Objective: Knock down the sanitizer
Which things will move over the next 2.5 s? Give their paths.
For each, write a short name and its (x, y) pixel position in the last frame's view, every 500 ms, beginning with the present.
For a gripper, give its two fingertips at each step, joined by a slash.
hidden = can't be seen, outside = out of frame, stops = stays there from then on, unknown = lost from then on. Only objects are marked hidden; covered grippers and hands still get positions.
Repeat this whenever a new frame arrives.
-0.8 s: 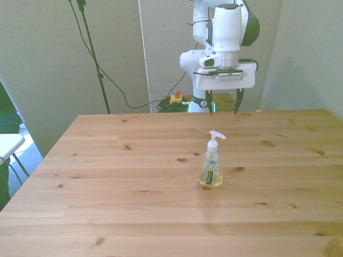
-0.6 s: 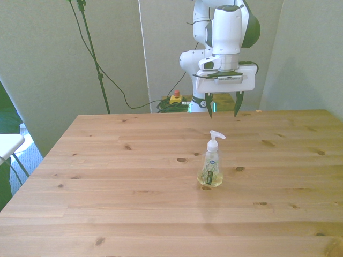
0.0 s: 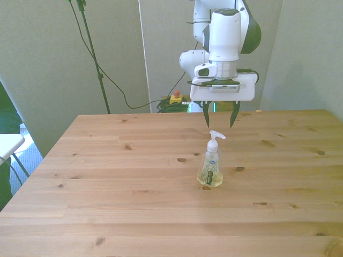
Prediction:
clear sanitizer pump bottle: (211, 163) (211, 163) (211, 163) (212, 172) (215, 191) (218, 209)
robot gripper: (208, 128)/(230, 128) (207, 137)/(220, 137) (209, 146)/(215, 146) (211, 159)/(214, 159) (213, 176)/(216, 176) (215, 192)/(218, 192)

